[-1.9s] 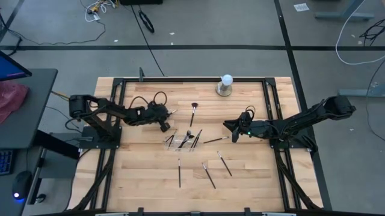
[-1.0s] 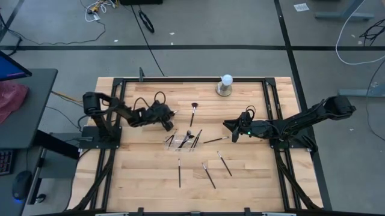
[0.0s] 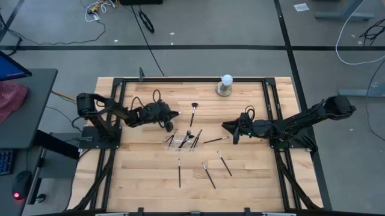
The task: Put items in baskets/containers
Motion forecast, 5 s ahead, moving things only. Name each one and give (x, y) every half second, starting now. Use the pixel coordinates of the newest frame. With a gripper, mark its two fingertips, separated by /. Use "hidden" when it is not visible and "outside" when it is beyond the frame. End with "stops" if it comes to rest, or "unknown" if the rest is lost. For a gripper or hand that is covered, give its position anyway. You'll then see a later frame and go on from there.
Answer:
thin black makeup brush: (168, 115) (183, 109) (189, 130) (191, 134) stops
robot's left gripper: (179, 113)/(179, 114) (191, 109)/(191, 110) (198, 132)/(198, 133) (198, 135)/(198, 136) (198, 136)/(198, 137) (198, 135)/(198, 136) (198, 135)/(198, 136) (198, 136)/(198, 137) (199, 132)/(198, 141) (201, 133)/(201, 138) (201, 134)/(201, 135)
robot's right gripper: (221, 125)/(222, 123) (215, 127)/(216, 125) (200, 135)/(201, 128) (201, 141)/(202, 135) (200, 139)/(200, 137) (200, 139)/(200, 136) (200, 139)/(200, 132) (200, 138)/(200, 137) (201, 135)/(201, 135) stops

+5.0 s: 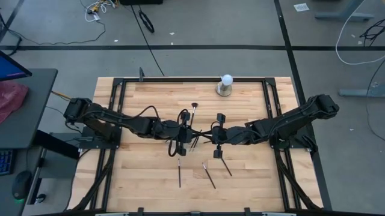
thin black makeup brush: (190, 133) (192, 135) (174, 134) (170, 135) stops
robot's left gripper: (201, 134)/(201, 135) (193, 134)/(193, 135) (174, 130)/(174, 130) (169, 130)/(170, 131) (170, 131)/(170, 132) (172, 134)/(172, 136) (172, 132)/(174, 136) (177, 135)/(179, 140) (176, 139)/(177, 145) (179, 146)/(180, 150) (183, 152)/(184, 156)
robot's right gripper: (201, 134)/(201, 134) (203, 139)/(204, 131) (210, 138)/(211, 132) (212, 136)/(213, 130) (212, 136)/(213, 130) (212, 136)/(213, 130) (212, 137)/(213, 131) (212, 140)/(213, 135) (222, 156)/(223, 151) (221, 166)/(224, 158) (222, 162)/(225, 157)

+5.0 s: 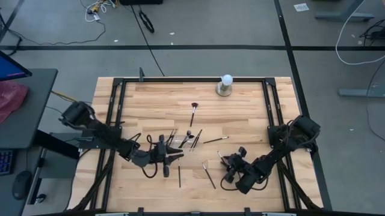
black brush with silver ferrule: (224, 164) (226, 163) (227, 160) (228, 160) (228, 164) (225, 179) (226, 187) (227, 188) (226, 189) (226, 189) (217, 184)
robot's left gripper: (183, 152)/(184, 155) (192, 160)/(192, 163) (193, 164)/(193, 167) (191, 168)/(191, 171) (191, 168)/(191, 172) (204, 183)/(204, 186) (216, 185)/(215, 196) (219, 189)/(218, 195) (218, 194)/(218, 195) (218, 196)/(217, 196) (211, 185)/(211, 186)
robot's right gripper: (222, 162)/(224, 158) (222, 160)/(224, 157) (225, 157)/(225, 156) (226, 159)/(226, 159) (222, 163)/(222, 163) (220, 182)/(220, 182) (221, 191)/(221, 190) (221, 192)/(221, 191) (221, 191)/(221, 191) (220, 192)/(218, 187) (226, 183)/(225, 173)

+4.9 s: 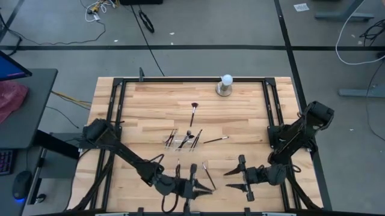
black brush with silver ferrule: (221, 190) (201, 157) (188, 142) stops
robot's left gripper: (213, 191)/(213, 191) (198, 158)/(198, 159) (194, 141)/(194, 142) (189, 134)/(190, 135) (188, 136)/(188, 137) (185, 133)/(187, 136) (187, 138)/(189, 144) (173, 188)/(173, 191) (176, 178)/(179, 185) (178, 168)/(183, 174) (176, 168)/(180, 172)
robot's right gripper: (225, 185)/(224, 175) (223, 177)/(223, 168) (220, 175)/(221, 166) stops

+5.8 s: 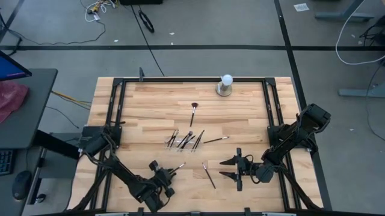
slim black eyeshadow brush: (174, 171) (174, 171) (175, 172) (177, 175) (191, 180) (196, 181) (196, 181) (204, 170) (206, 152) (199, 140) (198, 141)
robot's left gripper: (173, 170)/(175, 173) (179, 165)/(181, 169) (179, 168)/(180, 169) (181, 171)/(182, 172) (201, 179)/(201, 179) (205, 181)/(205, 182) (205, 181)/(205, 182) (204, 177)/(204, 182) (184, 174)/(186, 180) stops
robot's right gripper: (219, 172)/(219, 164) (219, 172)/(219, 164) (219, 172)/(219, 164) (219, 172)/(219, 164) (216, 184)/(214, 174) (209, 184)/(207, 178) (208, 182)/(207, 180) (212, 178)/(212, 178) (215, 148)/(215, 148) (206, 140)/(206, 140) (206, 140)/(206, 140)

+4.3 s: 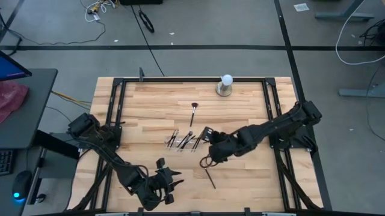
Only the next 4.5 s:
small-tipped black makeup brush: (209, 176) (209, 176) (209, 176) (209, 176) (209, 176) (209, 176) (209, 176) (212, 174) (217, 169) (220, 166)
robot's right gripper: (210, 137)/(210, 137) (206, 140)/(206, 139) (206, 141)/(204, 140) (200, 123)/(199, 118) (218, 132)/(219, 129) (221, 182)/(221, 181) (206, 174)/(208, 164) (204, 173)/(206, 164) (211, 168)/(213, 160) (218, 168)/(221, 160)

